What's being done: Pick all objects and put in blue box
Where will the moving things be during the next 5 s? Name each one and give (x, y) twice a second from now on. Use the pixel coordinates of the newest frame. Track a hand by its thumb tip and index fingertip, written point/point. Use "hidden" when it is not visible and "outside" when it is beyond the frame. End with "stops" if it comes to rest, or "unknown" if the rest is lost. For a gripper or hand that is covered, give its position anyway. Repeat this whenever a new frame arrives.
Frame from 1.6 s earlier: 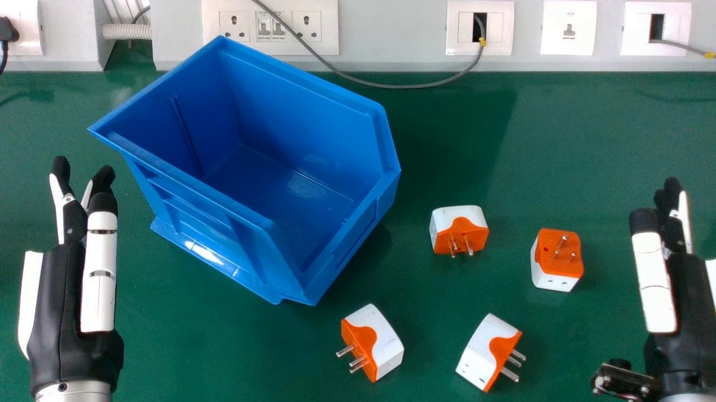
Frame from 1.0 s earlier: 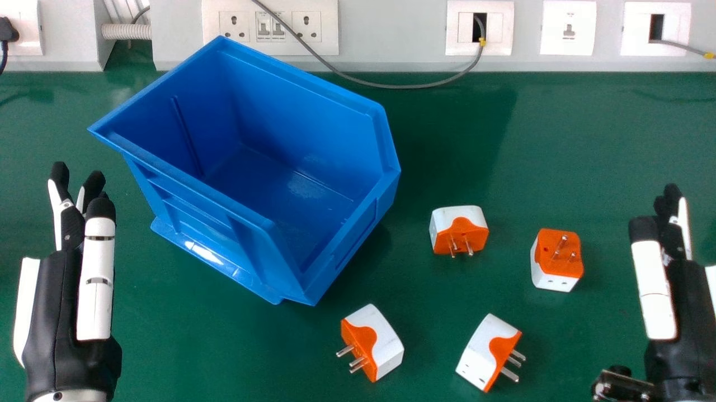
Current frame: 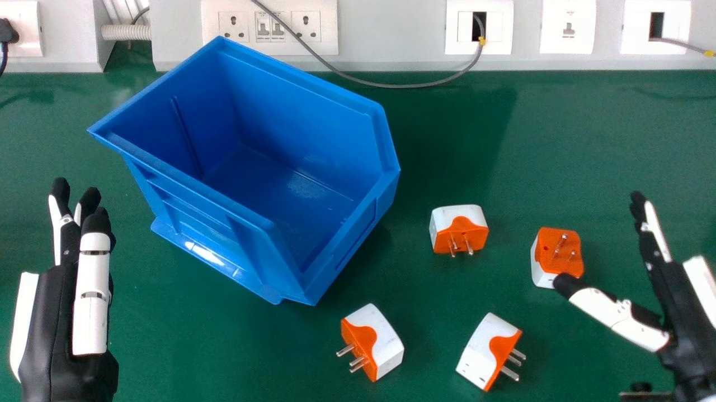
orange and white plug adapter: (557, 260) (559, 259) (561, 257) (562, 257) (562, 257) (562, 251) (565, 245) (574, 231) (540, 169) (411, 145) (340, 145)
left robot hand: (98, 212)/(93, 192) (95, 207)/(89, 186) (92, 202)/(86, 181) (93, 205)/(85, 183) (92, 209)/(84, 189) (91, 209)/(82, 188) (88, 207)/(78, 185) (87, 205)/(78, 184) (91, 208)/(82, 188) (94, 209)/(86, 189) (95, 211)/(86, 191)
right robot hand: (559, 281)/(637, 198) (555, 290)/(606, 190) (550, 298)/(574, 182) (553, 310)/(555, 202) (559, 314)/(545, 219) (570, 292)/(557, 217) (573, 283)/(564, 212) (573, 270)/(577, 195) (534, 216)/(537, 125) (413, 195)/(404, 100) (349, 191)/(332, 100)

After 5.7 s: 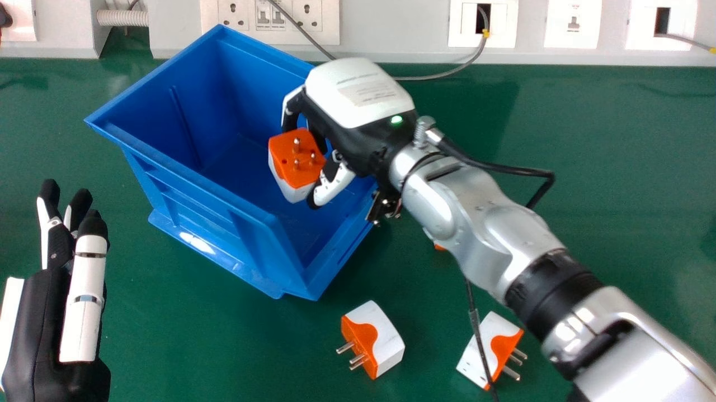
orange and white plug adapter: (296, 164) (289, 171) (281, 177) (282, 202) (284, 219) stops
left robot hand: (94, 214)/(84, 194) (93, 217)/(84, 197) (100, 211)/(91, 189) (104, 206)/(95, 184) (105, 206)/(96, 186) (106, 207)/(98, 187) (106, 210)/(98, 190) (107, 207)/(99, 186) (100, 205)/(92, 184) stops
right robot hand: (313, 202)/(289, 126) (304, 208)/(281, 133) (287, 199)/(263, 107) (300, 196)/(283, 72) (358, 203)/(374, 63) (435, 300)/(488, 148) (454, 379)/(502, 247) (459, 394)/(495, 286) (461, 387)/(492, 291) (460, 394)/(485, 300) (464, 393)/(486, 304)

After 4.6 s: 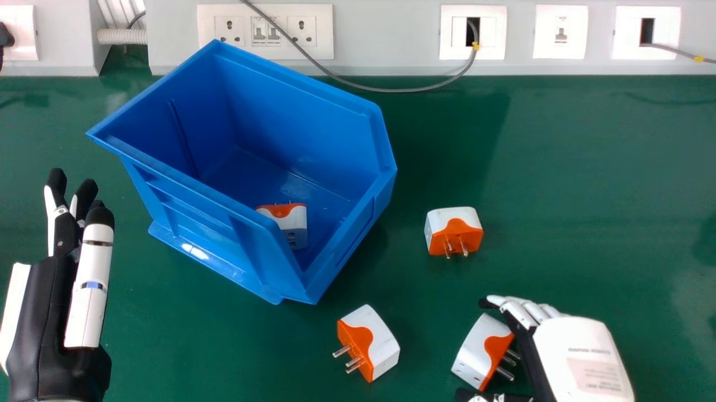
orange and white plug adapter: (486, 352) (490, 349) (494, 347) (495, 318) (454, 222) (381, 157) (320, 144) (293, 162) (288, 173) (259, 184) (229, 186)
right robot hand: (460, 396)/(483, 303) (465, 393)/(487, 304) (469, 389)/(490, 305) (468, 361)/(491, 275) (426, 271)/(448, 173) (362, 209)/(369, 114) (310, 190)/(305, 106) (290, 207)/(278, 126) (287, 216)/(271, 138) (277, 213)/(249, 87) (299, 190)/(274, 44)

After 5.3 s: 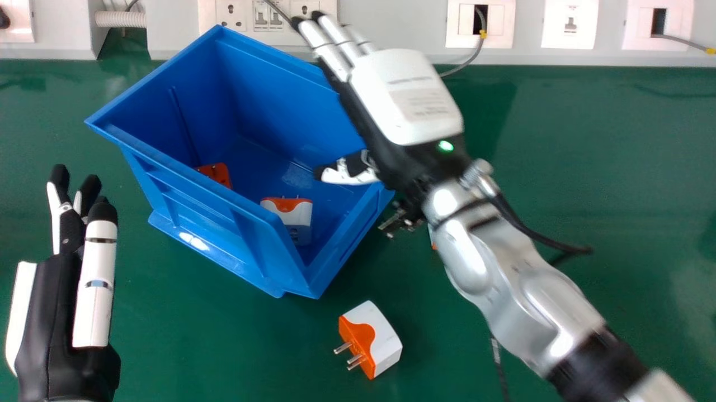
left robot hand: (103, 202)/(94, 180) (109, 200)/(100, 179) (111, 200)/(103, 179) (112, 200)/(104, 179) (107, 201)/(99, 180) (103, 203)/(94, 182) (97, 205)/(88, 184) (90, 206)/(81, 186) stops
right robot hand: (318, 174)/(296, 22) (390, 209)/(411, 59) (448, 244)/(468, 111) (491, 271)/(510, 154) (480, 270)/(488, 162) (469, 269)/(465, 171) (465, 270)/(455, 185) (465, 269)/(456, 200) (460, 266)/(462, 202) stops

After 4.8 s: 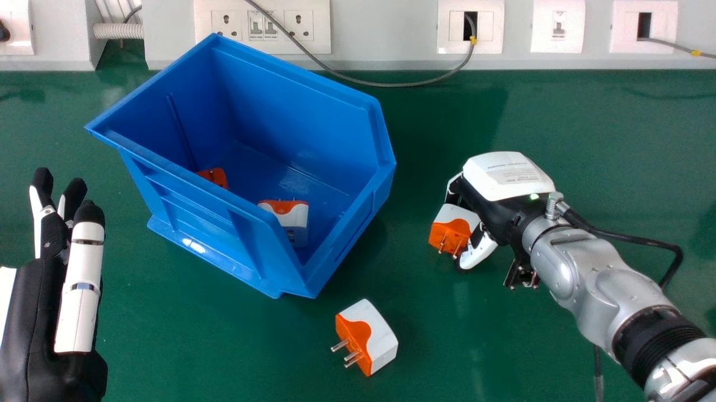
orange and white plug adapter: (455, 231) (455, 230) (453, 229) (451, 228) (449, 227) (446, 222) (426, 227) (419, 229) stops
right robot hand: (458, 265)/(451, 202) (455, 264)/(468, 204) (452, 265)/(469, 203) (444, 263)/(466, 203) (437, 261)/(464, 202) (430, 258)/(456, 198) (438, 261)/(429, 198) (441, 265)/(426, 200) (442, 271)/(439, 203) (424, 272)/(442, 193) (418, 273)/(436, 172)

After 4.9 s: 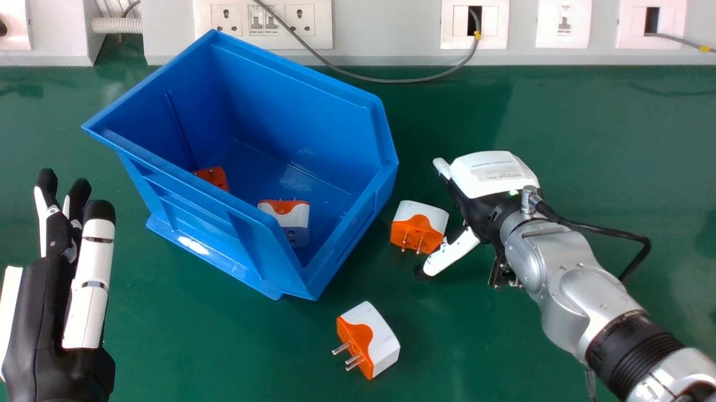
orange and white plug adapter: (418, 228) (416, 229) (414, 229) (411, 230) (410, 237) (401, 232) (409, 228) (394, 194) (371, 151) (330, 136) (282, 158)
left robot hand: (100, 204)/(83, 183) (98, 204)/(81, 183) (101, 207)/(82, 187) (102, 210)/(82, 192) (99, 216)/(79, 197) (95, 217)/(75, 196) (96, 211)/(74, 189) (106, 205)/(82, 183) (119, 200)/(92, 177) (127, 201)/(97, 178) (123, 214)/(91, 193)
right robot hand: (420, 272)/(437, 170) (414, 274)/(432, 179) (409, 272)/(429, 189) (402, 272)/(424, 198) (389, 273)/(413, 204) (392, 267)/(392, 200) (401, 263)/(398, 196) (383, 233)/(379, 160) (359, 197)/(352, 115) (320, 185)/(308, 101) (275, 202)/(260, 125)

